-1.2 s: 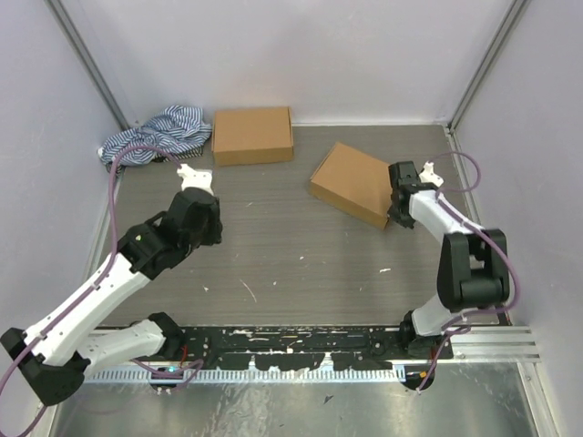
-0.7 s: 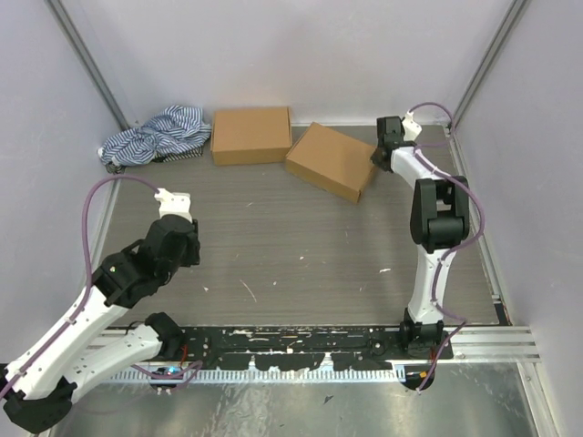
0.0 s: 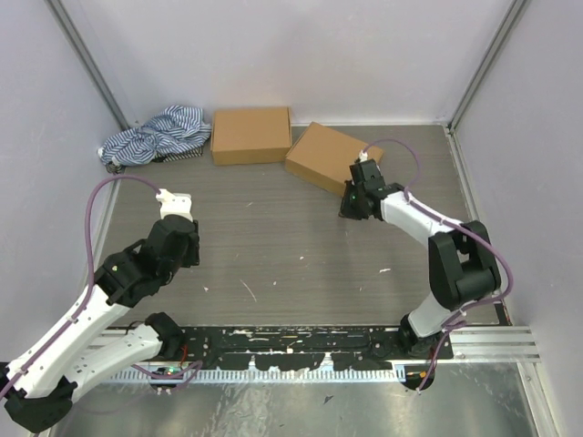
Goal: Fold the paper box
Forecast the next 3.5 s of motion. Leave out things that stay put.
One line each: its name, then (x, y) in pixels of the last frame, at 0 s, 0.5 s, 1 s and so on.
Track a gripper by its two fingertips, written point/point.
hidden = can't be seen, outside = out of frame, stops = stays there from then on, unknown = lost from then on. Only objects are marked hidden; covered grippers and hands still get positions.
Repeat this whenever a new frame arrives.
brown cardboard box: (333, 162) (329, 156) (323, 150) (322, 147) (322, 142) stops
brown cardboard box: (251, 136) (247, 135) (241, 135) stops
robot's left gripper: (187, 243)/(197, 244) (186, 243)/(197, 244) (185, 244)/(196, 244) (184, 243)/(196, 244) (181, 243)/(197, 243) (178, 243)/(198, 243) (172, 243)/(205, 243) (169, 242)/(204, 242)
robot's right gripper: (342, 214)/(342, 214) (357, 200)/(357, 200) (368, 164)/(368, 164) (363, 177)/(363, 177) (348, 186)/(348, 186) (343, 164)/(343, 164) (344, 184)/(351, 186) (341, 206)/(367, 210)

